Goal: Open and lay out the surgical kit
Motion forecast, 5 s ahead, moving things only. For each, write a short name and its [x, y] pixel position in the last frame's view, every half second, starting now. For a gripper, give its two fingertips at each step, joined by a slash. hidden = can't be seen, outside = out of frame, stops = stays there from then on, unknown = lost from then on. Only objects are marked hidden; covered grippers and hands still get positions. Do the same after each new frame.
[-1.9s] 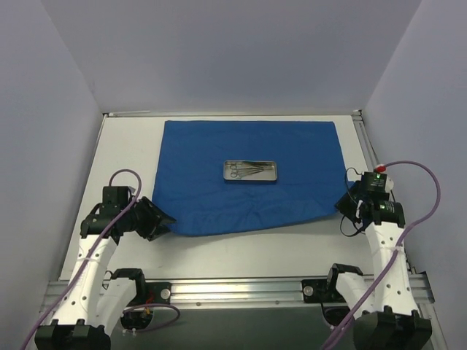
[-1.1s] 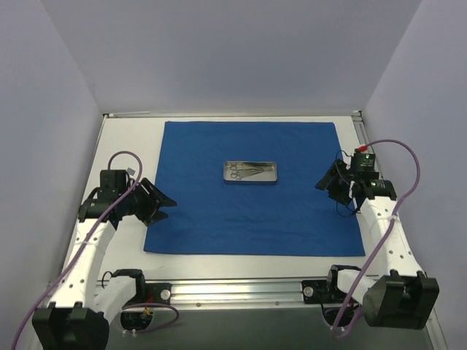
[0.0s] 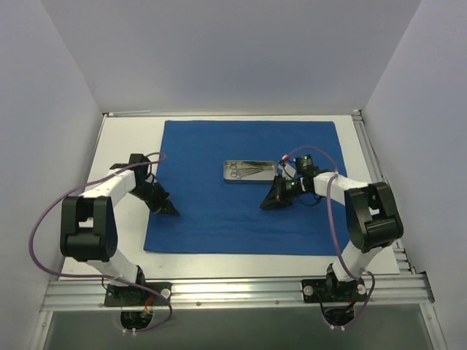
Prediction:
metal instrument tray: [250, 171] [250, 175] [250, 175] [273, 175] [289, 176] stops
steel tweezers: [256, 166] [255, 168] [255, 168] [278, 169] hidden hidden [295, 169] stops
steel scalpel handle: [248, 167] [247, 170] [247, 170] [270, 170] hidden hidden hidden [287, 171] stops
left gripper: [180, 213]/[178, 215] [174, 238]/[172, 239] [178, 218]/[177, 219] [175, 210]/[174, 212] [171, 201]/[170, 202] [210, 216]/[208, 218] [212, 233]/[211, 235] [215, 202]/[203, 205] [208, 184]/[189, 187] [197, 175]/[177, 177] [187, 169]/[168, 172]
right gripper: [260, 206]/[262, 209] [269, 227]/[271, 230] [259, 219]/[261, 221] [274, 211]/[276, 213] [276, 201]/[278, 203] [253, 220]/[256, 222] [256, 237]/[258, 239] [273, 193]/[285, 197] [290, 171]/[307, 181] [290, 171]/[303, 183] [290, 173]/[300, 185]

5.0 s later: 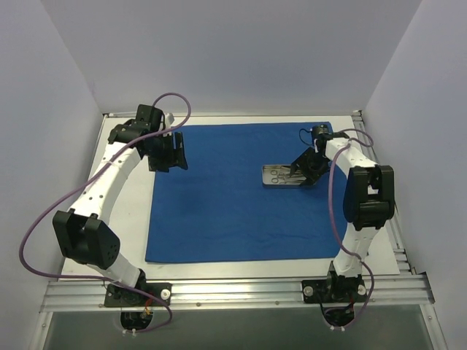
metal instrument tray: [289, 176] [288, 176] [285, 173] [293, 173] [311, 171] [319, 167] stops
steel tweezers: [295, 169] [294, 169] [283, 171] [288, 173] [306, 171] [313, 168] [315, 167] stops
steel scalpel handle: [287, 171] [286, 171] [279, 176] [287, 180] [307, 178] [315, 173] stops
left gripper: [187, 169]/[168, 172] [185, 169]/[166, 172] [184, 170]/[166, 174] [183, 172]/[165, 176] [183, 174]/[166, 178] [183, 175]/[166, 179] [184, 177]/[167, 180] [185, 177]/[167, 181] [185, 179]/[167, 182] [185, 178]/[168, 182] [189, 175]/[172, 180]
right gripper: [290, 173]/[301, 185] [288, 180]/[298, 186] [290, 175]/[295, 179] [301, 172]/[305, 175] [319, 166]/[323, 167] [326, 162]/[330, 163] [325, 162]/[332, 162] [310, 154]/[317, 156] [312, 164]/[317, 165] [313, 167]/[316, 168] [314, 162]/[317, 163]

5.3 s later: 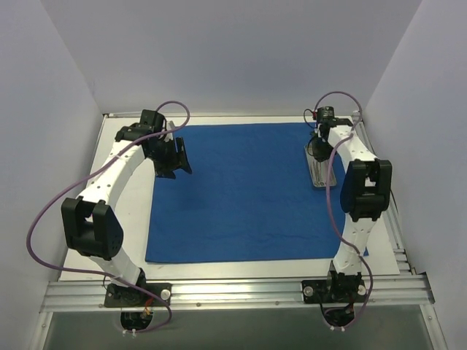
steel tweezers: [314, 161] [268, 151] [227, 160] [219, 164] [219, 166] [219, 168] [211, 172] [191, 179] [176, 182] stops
left gripper: [192, 173]/[175, 178] [210, 160]/[199, 166] [218, 152]/[213, 157] [216, 151]/[213, 155] [216, 150]/[214, 154] [217, 148]/[215, 152] [211, 151]/[209, 154] [194, 160]/[191, 162] [180, 168]/[177, 168] [178, 171]/[175, 171] [178, 172]/[176, 172]
right gripper: [314, 159]/[317, 160] [268, 149]/[269, 153] [228, 157]/[229, 162] [219, 160]/[221, 166] [219, 161]/[221, 166] [219, 161]/[221, 167] [229, 161]/[233, 165] [253, 165]/[263, 166] [267, 174]/[280, 172] [271, 172]/[284, 170] [274, 170]/[288, 168]

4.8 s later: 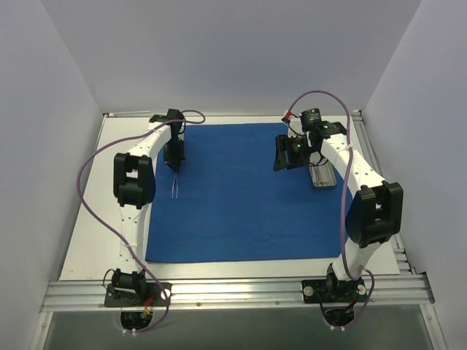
left gripper: [178, 172]/[176, 172] [179, 172]/[175, 173] [180, 169]/[172, 170] [182, 162]/[169, 164] [185, 156]/[171, 159] [185, 158]/[171, 160] [186, 160]/[173, 163] [187, 163]/[174, 165] [187, 165]/[174, 167] [187, 167]/[174, 169] [187, 168]/[174, 171]
right gripper: [274, 170]/[287, 168] [275, 170]/[288, 168] [282, 167]/[296, 166] [299, 165]/[314, 165] [313, 170]/[325, 170] [315, 172]/[322, 171] [312, 172]/[319, 172] [310, 172]/[316, 173] [313, 171]/[319, 172] [315, 171]/[321, 171] [313, 176]/[319, 175]

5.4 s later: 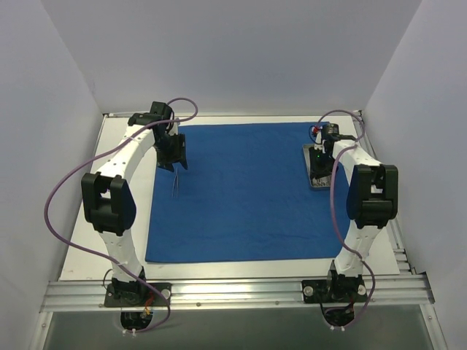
steel scalpel handle: [316, 174] [316, 174] [316, 174] [316, 174] [316, 174] [316, 174] [316, 174] [316, 174] [317, 174] [317, 173] [285, 157]
left gripper: [187, 169]/[174, 172] [188, 170]/[174, 173] [190, 169]/[176, 172] [197, 165]/[184, 168] [200, 164]/[187, 168] [201, 165]/[188, 168] [201, 166]/[189, 169] [201, 166]/[189, 170] [201, 167]/[188, 171] [202, 164]/[189, 168] [209, 162]/[198, 165]
right gripper: [312, 179]/[317, 179] [313, 180]/[318, 180] [314, 179]/[317, 179] [318, 170]/[322, 171] [316, 178]/[320, 178] [316, 180]/[320, 181] [318, 178]/[322, 179] [318, 177]/[322, 178] [317, 177]/[321, 178] [316, 175]/[319, 176] [284, 160]/[286, 162]

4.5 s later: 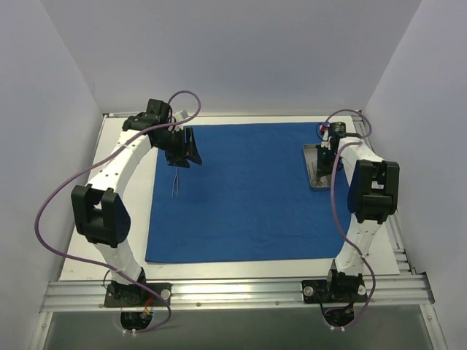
steel scalpel handle: [317, 173] [285, 157] [248, 167] [226, 183] [222, 194] [223, 199] [223, 201] [222, 198] [221, 195] [217, 158] [213, 130]
left gripper: [202, 164]/[189, 168] [209, 162]/[198, 165] [211, 162]/[201, 166] [213, 169]/[204, 171] [214, 178]/[207, 179] [216, 191]/[210, 192] [219, 196]/[217, 198] [218, 194]/[216, 196] [215, 191]/[214, 194] [210, 157]/[209, 160] [207, 130]/[206, 133]
right gripper: [317, 176]/[320, 176] [285, 160]/[286, 163] [248, 170]/[250, 173] [226, 185]/[228, 188] [223, 196]/[225, 199] [223, 201]/[225, 204] [223, 203]/[225, 205] [225, 199]/[229, 202] [227, 194]/[232, 197] [228, 146]/[238, 150] [235, 119]/[240, 128]

